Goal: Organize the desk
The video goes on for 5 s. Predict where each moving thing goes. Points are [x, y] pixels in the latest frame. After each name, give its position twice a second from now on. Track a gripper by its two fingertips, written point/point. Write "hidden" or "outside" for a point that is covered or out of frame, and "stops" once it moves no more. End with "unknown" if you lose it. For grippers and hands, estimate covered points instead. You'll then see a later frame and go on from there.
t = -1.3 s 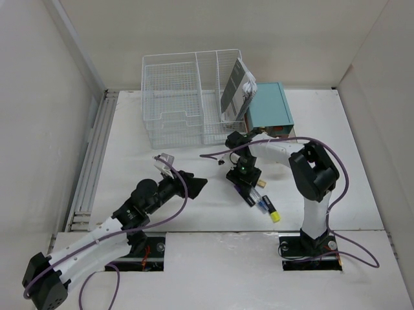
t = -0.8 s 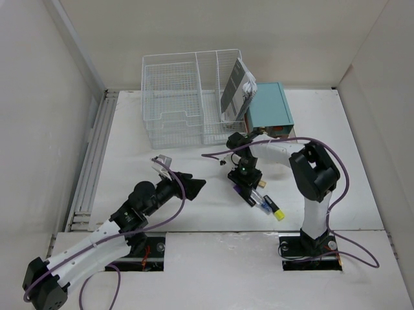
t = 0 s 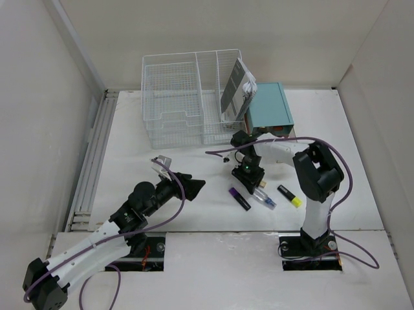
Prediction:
clear bottle with blue cap: [264, 198] [271, 177] [278, 157] [285, 137] hidden hidden [274, 136] [276, 138] [279, 141] [284, 148] hidden
robot's right gripper: [251, 193]/[256, 188] [245, 178]/[248, 172] [244, 142]/[248, 135] [275, 129]/[280, 122] [279, 129]/[282, 122] [279, 132]/[280, 124] [276, 141]/[275, 133] [275, 144]/[273, 136] [281, 146]/[276, 132] [281, 143]/[279, 136] [278, 150]/[278, 150]

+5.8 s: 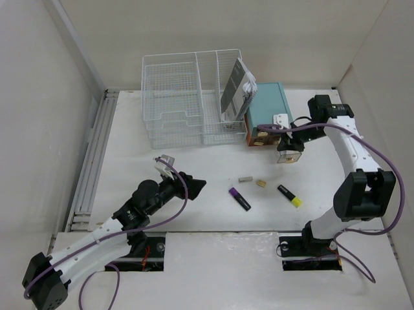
clear drawer with gold knob: [287, 147] [287, 147] [286, 145] [283, 137] [280, 126] stops
robot's left gripper: [192, 176]/[205, 180] [192, 175]/[205, 180] [192, 176]/[205, 180] [192, 176]/[205, 180] [192, 176]/[205, 180] [211, 170]/[225, 174] [247, 150]/[254, 148] [254, 149]/[261, 146] [256, 146]/[263, 140] [257, 145]/[261, 141] [259, 149]/[261, 146]
robot's right gripper: [277, 150]/[277, 150] [279, 160]/[279, 160] [287, 158]/[287, 158] [283, 143]/[283, 143] [281, 129]/[281, 129] [287, 129]/[305, 111] [295, 116]/[295, 116] [299, 115]/[299, 115] [304, 116]/[304, 116] stops

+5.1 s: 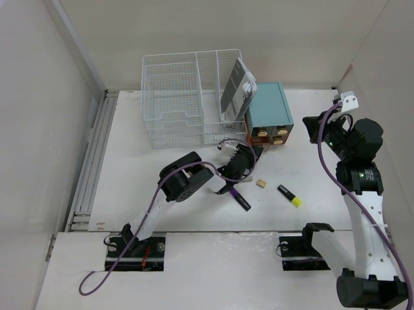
purple-capped highlighter: [240, 199] [240, 199] [240, 199] [240, 199] [215, 212] [194, 223] [190, 226] stops
clear drawer with gold knob: [259, 140] [261, 149] [261, 153] stops
robot's left gripper: [259, 152]/[262, 148] [261, 166]/[265, 162] [260, 161]/[268, 158] [247, 168]/[256, 172] [234, 185]/[244, 197] [236, 175]/[244, 188] [245, 183]/[248, 195] [246, 190]/[248, 195] stops
robot's right gripper: [304, 117]/[304, 117] [303, 117]/[304, 117] [289, 125]/[306, 115] [285, 141]/[288, 136] [273, 161]/[275, 154] [272, 162]/[273, 155] [274, 166]/[275, 158] [275, 168]/[276, 161] [282, 166]/[283, 159] [284, 165]/[285, 157] [284, 165]/[286, 156]

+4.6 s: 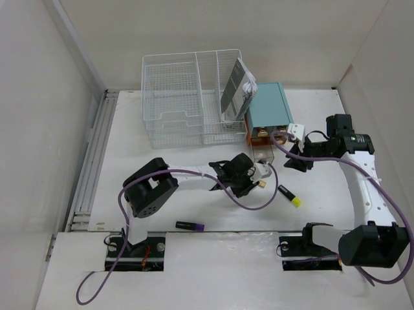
robot's left gripper: [245, 190]/[247, 194] [245, 189]/[248, 195] [247, 190]/[249, 194] [234, 194]/[237, 198] [229, 170]/[233, 173] [210, 164]/[214, 166] stops
robot's right gripper: [284, 165]/[286, 157] [284, 165]/[286, 156] [285, 165]/[287, 156] [291, 161]/[294, 153] [281, 171]/[285, 162] [264, 181]/[270, 172] [258, 180]/[264, 171] [258, 186]/[263, 177] [259, 185]/[262, 181] [256, 183]/[258, 180] [259, 148]/[262, 144]

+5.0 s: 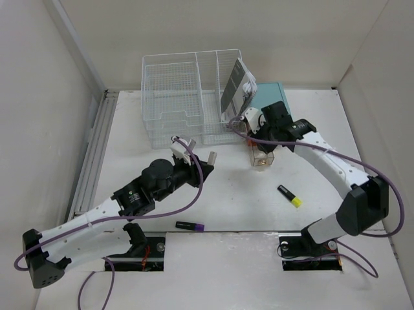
grey-white eraser: [212, 158] [228, 165] hidden [266, 147] [262, 151] [261, 152] hidden hidden hidden hidden hidden
clear drawer with gold knob: [261, 153] [261, 153] [261, 153] [261, 153] [261, 153] [261, 153] [261, 153] hidden hidden [258, 134] [258, 134]
robot's left gripper: [209, 164]/[213, 166] [224, 169]/[228, 171] [242, 157]/[246, 159] [260, 151]/[263, 153] [258, 148]/[263, 150] [238, 151]/[239, 152] [211, 163]/[222, 169] [202, 163]/[214, 170] [201, 166]/[214, 172] [202, 169]/[215, 174] [201, 172]/[214, 177]
robot's right gripper: [259, 148]/[262, 144] [261, 150]/[268, 144] [278, 131]/[278, 131] [290, 121]/[290, 121] [290, 123]/[290, 123] [280, 153]/[280, 152] [259, 164]/[259, 164] [261, 150]/[261, 150] [264, 140]/[264, 139] [274, 130]/[274, 130] [282, 136]/[285, 136]

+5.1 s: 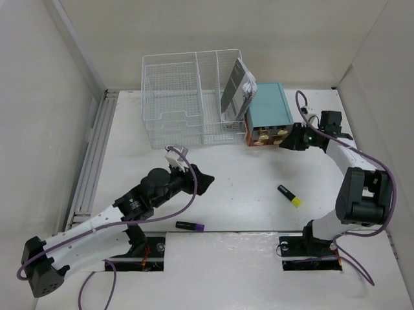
robot's right gripper: [280, 145]/[281, 145] [275, 154]/[276, 154] [267, 143]/[267, 143] [260, 133]/[261, 132] [256, 139]/[256, 138] [274, 150]/[278, 151] [275, 149]/[280, 153] [277, 140]/[281, 145] [275, 138]/[279, 143] [274, 139]/[276, 143] [275, 143]/[278, 146]

